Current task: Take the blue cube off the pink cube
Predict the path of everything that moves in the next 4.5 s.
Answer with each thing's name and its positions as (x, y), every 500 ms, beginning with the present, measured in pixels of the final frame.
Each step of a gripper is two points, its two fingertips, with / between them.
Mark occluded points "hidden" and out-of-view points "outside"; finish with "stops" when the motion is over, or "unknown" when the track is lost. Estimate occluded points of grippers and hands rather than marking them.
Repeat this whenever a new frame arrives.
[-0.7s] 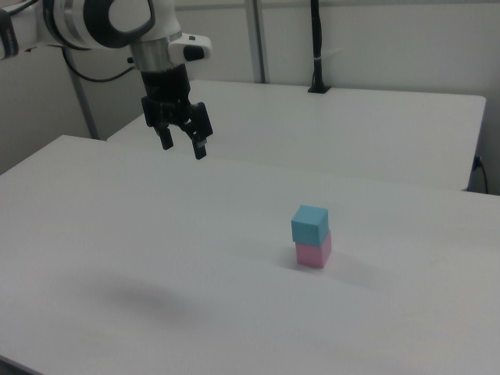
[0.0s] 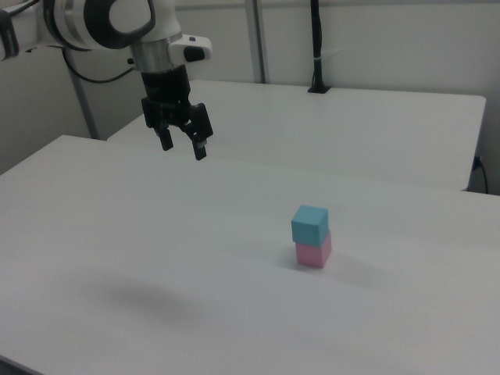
blue cube: (310, 225) (310, 225) (310, 225) (310, 225) (310, 227) (297, 213) (257, 211) (222, 215) (224, 216) (226, 216)
black robot gripper: (168, 148)/(201, 158) (206, 172)/(241, 180) (244, 196)/(282, 203) (281, 220)/(323, 226) (286, 227)/(325, 234) (277, 210)/(309, 219) (241, 205)/(266, 214) (199, 198)/(223, 205) (179, 173)/(211, 179) (168, 159)/(204, 165)

